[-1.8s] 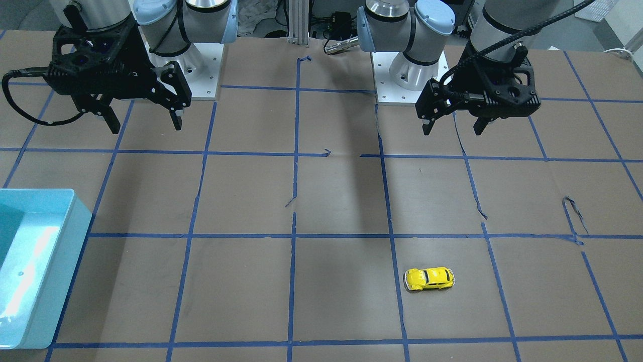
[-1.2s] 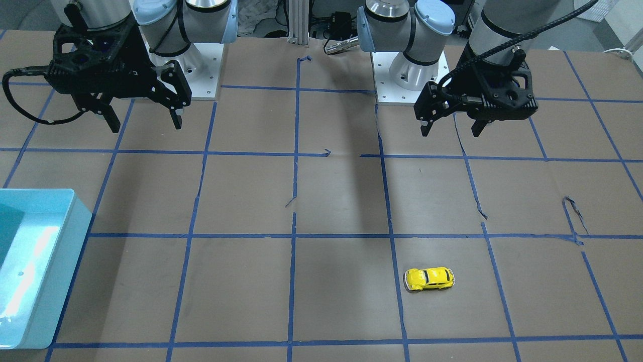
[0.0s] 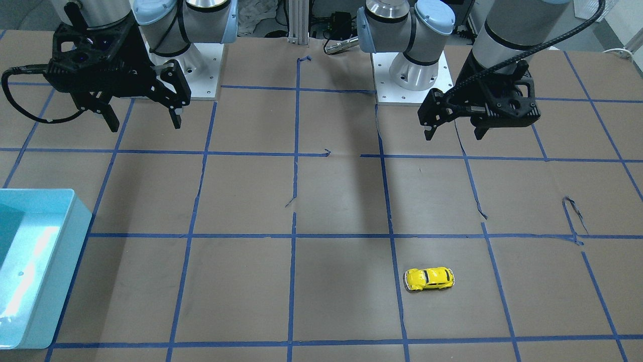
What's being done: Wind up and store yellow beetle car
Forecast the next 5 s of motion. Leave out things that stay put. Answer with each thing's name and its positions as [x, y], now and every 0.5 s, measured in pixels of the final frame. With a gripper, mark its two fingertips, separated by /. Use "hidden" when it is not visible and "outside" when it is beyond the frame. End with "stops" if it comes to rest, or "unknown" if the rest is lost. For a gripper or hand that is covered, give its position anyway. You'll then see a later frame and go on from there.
robot's left gripper: [474, 136]/[428, 137] [473, 136]/[428, 137] [478, 135]/[432, 136] [480, 143]/[435, 145] [476, 149]/[445, 172] [461, 174]/[450, 209] [450, 217]/[450, 256] [441, 248]/[442, 286] [431, 259]/[436, 296] stops

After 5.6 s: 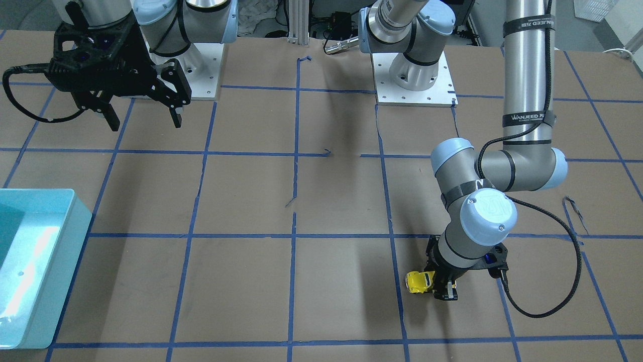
yellow beetle toy car: [430, 281] [409, 284] [391, 281] [386, 281] [393, 283] [401, 285] [419, 287] [440, 287] [457, 285] [472, 284] [451, 282]
robot's left gripper: [428, 272]/[431, 290] [401, 275]/[406, 293] [381, 271]/[383, 289] [382, 272]/[383, 290] [384, 274]/[386, 291] [396, 276]/[398, 293] [416, 278]/[418, 296] [443, 278]/[446, 295] [460, 276]/[463, 294] [479, 274]/[482, 291] [485, 265]/[492, 299]

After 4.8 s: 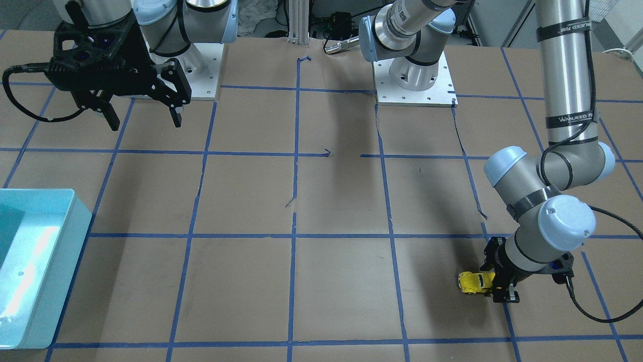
yellow beetle toy car: [482, 283] [399, 282] [252, 282] [99, 284] [99, 284] [102, 284] [102, 285] [102, 285] [102, 285] [102, 285] [102, 278]
robot's left gripper: [484, 271]/[488, 293] [487, 263]/[494, 301] [509, 255]/[502, 290] [537, 215]/[512, 244] [552, 175]/[515, 197] [528, 157]/[482, 169] [489, 147]/[440, 148] [482, 139]/[434, 139] [477, 138]/[429, 138] stops
robot's right gripper: [177, 125]/[120, 128] [177, 125]/[120, 128] [177, 125]/[120, 128] [177, 125]/[120, 128] [177, 125]/[120, 128] [178, 136]/[122, 141] [169, 207]/[121, 227] [123, 240]/[87, 277] [102, 259]/[84, 301] [107, 266]/[94, 307] [113, 273]/[106, 297]

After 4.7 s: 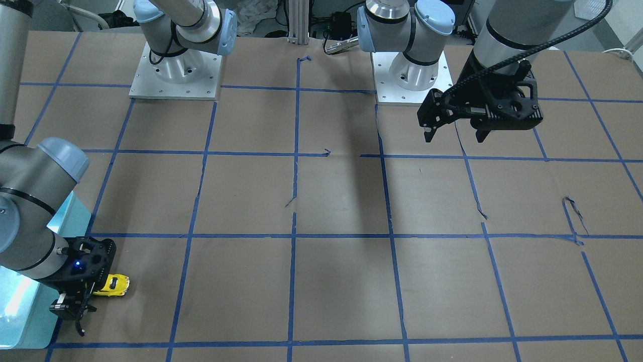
yellow beetle toy car: [102, 285] [102, 275] [97, 265] [45, 262] [1, 260] [9, 267] [14, 268] stops
robot's right gripper: [111, 265]/[99, 305] [112, 275]/[106, 294] [111, 256]/[103, 276] [39, 243]/[26, 264] [3, 250]/outside [15, 260]/[4, 280] [24, 255]/[8, 284] [23, 221]/outside [107, 194]/[65, 231] [170, 174]/[116, 193] [175, 169]/[119, 173]

